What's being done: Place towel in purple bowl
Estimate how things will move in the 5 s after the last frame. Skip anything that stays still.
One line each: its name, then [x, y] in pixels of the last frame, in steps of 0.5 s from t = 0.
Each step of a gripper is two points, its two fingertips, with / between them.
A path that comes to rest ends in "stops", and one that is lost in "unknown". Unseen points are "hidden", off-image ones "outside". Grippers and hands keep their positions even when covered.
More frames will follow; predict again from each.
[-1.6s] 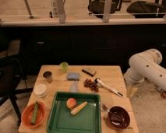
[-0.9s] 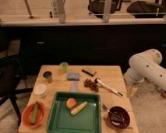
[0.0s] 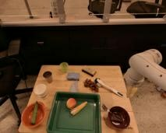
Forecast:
robot's right gripper: [128, 97]/[123, 78] [128, 97]/[123, 78] [124, 98]/[115, 80] [112, 98]/[96, 85] [111, 98]/[96, 85] [108, 93]/[91, 83] [101, 88]/[83, 84] [94, 89]/[77, 86] [94, 89]/[77, 86] [90, 88]/[74, 85] [85, 86]/[69, 85]

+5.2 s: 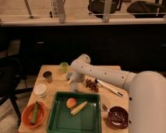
small gray towel: [74, 87] [74, 87] [74, 87] [74, 86] [76, 83] [81, 83] [87, 87] [96, 92] [103, 98] [104, 100] [105, 103]
robot's right gripper: [84, 87]/[68, 86] [81, 89]/[66, 88] [76, 90]/[69, 90] [73, 88]/[72, 88] [77, 83]/[76, 83] [82, 84]/[81, 84] [88, 87]/[87, 87] [98, 91]/[97, 91] [106, 97]/[105, 97] [106, 99]/[104, 99] [106, 100]/[105, 100]

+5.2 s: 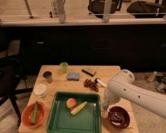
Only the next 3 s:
small gray towel: [106, 104] [110, 106] [113, 110] [115, 114] [115, 115] [115, 116] [115, 117]
robot's right gripper: [107, 102]/[106, 102] [111, 105]/[110, 104] [115, 110]/[114, 109] [116, 113]/[115, 113] [117, 115]/[115, 114] [123, 119]/[110, 110] [126, 121]/[107, 108]

